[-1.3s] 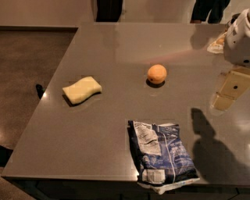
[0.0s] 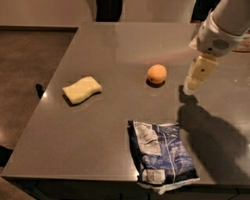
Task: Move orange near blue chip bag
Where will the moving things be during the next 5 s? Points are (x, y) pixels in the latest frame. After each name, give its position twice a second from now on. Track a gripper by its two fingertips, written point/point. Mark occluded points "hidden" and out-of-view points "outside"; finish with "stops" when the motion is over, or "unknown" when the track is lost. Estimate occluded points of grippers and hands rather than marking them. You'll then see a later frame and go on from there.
orange: (157, 74) (157, 74) (157, 74) (157, 74) (157, 74) (157, 77) (158, 79) (159, 83) (161, 95) (162, 108) (162, 111)
robot gripper: (188, 92)/(191, 46) (175, 90)/(181, 51) (166, 91)/(174, 55) (160, 91)/(168, 58) (155, 89)/(163, 58) (151, 84)/(156, 65) (151, 84)/(153, 68) (153, 88)/(153, 71) (155, 101)/(156, 82) (157, 113)/(157, 93) (156, 117)/(156, 97)

